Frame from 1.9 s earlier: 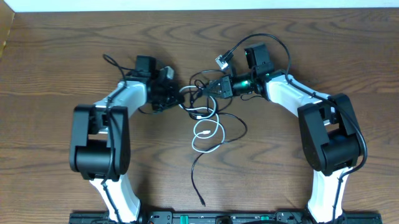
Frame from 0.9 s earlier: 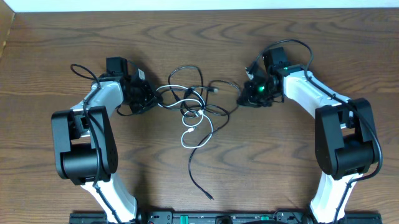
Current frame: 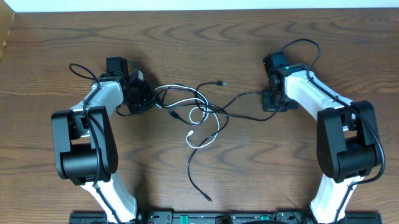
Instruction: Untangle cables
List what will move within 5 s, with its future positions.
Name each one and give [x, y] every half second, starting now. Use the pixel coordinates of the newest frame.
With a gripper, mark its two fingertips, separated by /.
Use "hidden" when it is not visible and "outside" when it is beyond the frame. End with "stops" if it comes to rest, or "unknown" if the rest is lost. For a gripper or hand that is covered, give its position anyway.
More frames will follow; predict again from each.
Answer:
long black cable: [194, 133] [194, 133] [194, 133] [194, 133] [194, 133] [195, 132] [198, 129] stops
short black cable: [235, 103] [238, 103] [240, 101] [240, 97] [239, 95] [240, 94] [242, 93] stops
robot's left gripper: [157, 101]/[158, 100] [157, 101]/[158, 100] [156, 101]/[158, 100] [156, 101]/[159, 99] [153, 102]/[162, 95] [164, 95]/[173, 88] [171, 96]/[183, 92] [177, 93]/[179, 92] [174, 95]/[191, 91] [155, 93]/[176, 88] [174, 91]/[183, 89]
robot's right gripper: [278, 108]/[278, 108] [295, 102]/[295, 102] [294, 95]/[297, 96] [281, 91]/[298, 96] [279, 91]/[299, 97] [278, 91]/[299, 97] [278, 90]/[299, 96] [284, 92]/[289, 93] [276, 90]/[293, 94] stops

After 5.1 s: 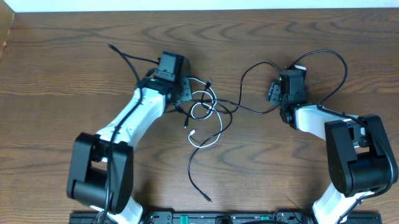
white cable: [201, 111] [201, 111] [201, 111] [201, 111] [201, 111] [202, 111] [202, 111] [202, 111] [200, 113] [195, 116] [192, 117]
long black cable: [200, 128] [200, 128] [200, 128] [201, 128] [201, 128] [201, 128] [201, 128] [201, 128] [199, 129] [192, 129] [188, 128]
short black cable: [243, 92] [243, 92] [243, 92] [243, 92] [243, 92] [243, 92] [243, 92] [243, 92] [242, 93] [238, 96] [236, 96]
robot's left gripper: [177, 92]/[188, 91] [185, 99]/[197, 96] [187, 103]/[198, 100] [187, 103]/[198, 100] [187, 102]/[200, 97] [188, 102]/[199, 96] [191, 102]/[200, 98] [191, 102]/[200, 97] [192, 99]/[196, 97] [188, 98]/[189, 97] [173, 93]/[174, 92]
robot's right gripper: [274, 90]/[294, 94] [274, 90]/[294, 94] [274, 90]/[294, 94] [274, 90]/[294, 94] [274, 90]/[294, 94] [274, 90]/[294, 94] [274, 90]/[294, 94] [274, 90]/[294, 94] [274, 90]/[294, 94] [282, 92]/[290, 93] [284, 92]/[284, 92]

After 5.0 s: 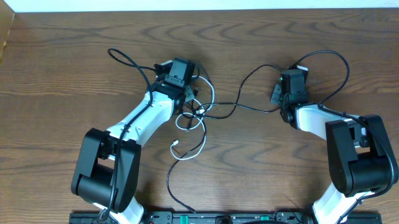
white cable: [192, 117] [181, 113] [165, 110] [158, 107] [162, 106] stops
long black cable: [188, 128] [177, 126] [166, 126] [161, 126] [166, 123] stops
short black cable: [236, 96] [231, 96] [228, 100] [227, 102] [229, 102] [212, 106] [208, 111] [207, 111] [199, 114] [197, 116] [197, 117]
robot's left gripper: [173, 93]/[174, 92] [139, 97]/[140, 96] [111, 110]/[112, 109] [119, 108]/[120, 107] [130, 98]/[131, 97] [136, 96]/[137, 95] stops
robot's right gripper: [284, 92]/[284, 92] [284, 92]/[284, 92] [284, 92]/[284, 92] [287, 94]/[287, 94] [282, 95]/[285, 96] [234, 98]/[254, 97] [240, 109]/[266, 108] [242, 101]/[266, 102] [211, 95]/[231, 90] [199, 100]/[199, 100] [182, 118]/[191, 111]

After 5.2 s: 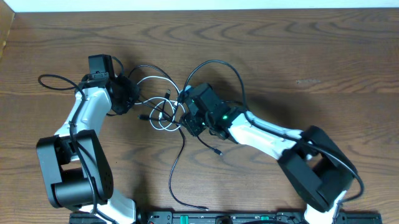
short black cable: [197, 117] [197, 117] [198, 118] [198, 118] [196, 119] [197, 119] [204, 118] [209, 118] [213, 116] [216, 115] [223, 114]
robot's right gripper: [181, 122]/[190, 115] [172, 126]/[179, 119] [170, 127]/[175, 122] [173, 125]/[173, 125] [161, 119]/[161, 119] [169, 115]/[169, 115] [201, 110]/[201, 110] [214, 101]/[214, 101] [225, 97]/[225, 97] [234, 95]/[240, 92] [241, 99]/[241, 99]

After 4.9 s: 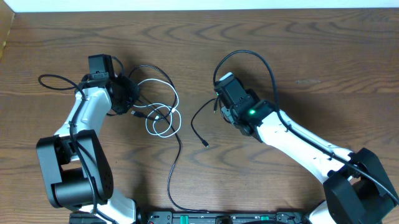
white cable: [160, 110] [160, 110] [160, 110] [160, 110] [160, 110] [160, 110] [160, 110] [163, 110] [173, 110] [185, 110] [192, 111]
long black cable: [165, 126] [165, 126] [165, 126] [165, 126] [165, 126] [165, 126] [165, 125] [169, 124] [178, 123] [186, 123] [191, 124]
short black cable: [216, 115] [269, 107] [322, 100] [358, 103] [377, 112] [374, 114] [366, 114] stops
robot's left gripper: [136, 96]/[137, 95] [136, 96]/[137, 95] [136, 96]/[137, 95] [136, 96]/[137, 95] [136, 96]/[137, 95] [136, 96]/[137, 95] [136, 96]/[137, 95] [143, 94]/[144, 93] [164, 87]/[164, 86] [178, 87]/[179, 86] [187, 88]/[188, 87]
robot's right gripper: [239, 100]/[241, 99] [263, 89]/[263, 89] [344, 65]/[344, 65] outside [391, 94]/outside [378, 97]/outside [344, 83]/[374, 98] [335, 86]/[337, 87] [287, 95]/[303, 99] [235, 103]/[252, 100] [203, 111]/[217, 103]

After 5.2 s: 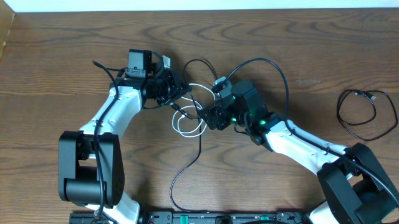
white cable: [194, 111] [198, 113] [202, 116] stops
long black cable: [193, 124] [196, 126] [199, 128] [199, 130] [199, 132] [198, 134] stops
robot's left gripper: [190, 88]/[191, 88] [197, 89]/[197, 89] [200, 90]/[201, 90] [201, 90]/[201, 90] [195, 90]/[197, 88] [183, 89]/[189, 84] [179, 92]/[191, 82] [182, 93]/[191, 82] [188, 95]/[197, 81] [192, 88]/[195, 82] [187, 90]/[193, 78]
robot's right gripper: [199, 113]/[214, 104] [201, 109]/[214, 102] [201, 109]/[207, 105] [204, 107]/[204, 107] [205, 107]/[205, 107] [203, 109]/[203, 109] [203, 109]/[203, 109] [203, 106]/[203, 106] [203, 105]/[203, 105] [201, 107]/[201, 107] [201, 108]/[201, 108]

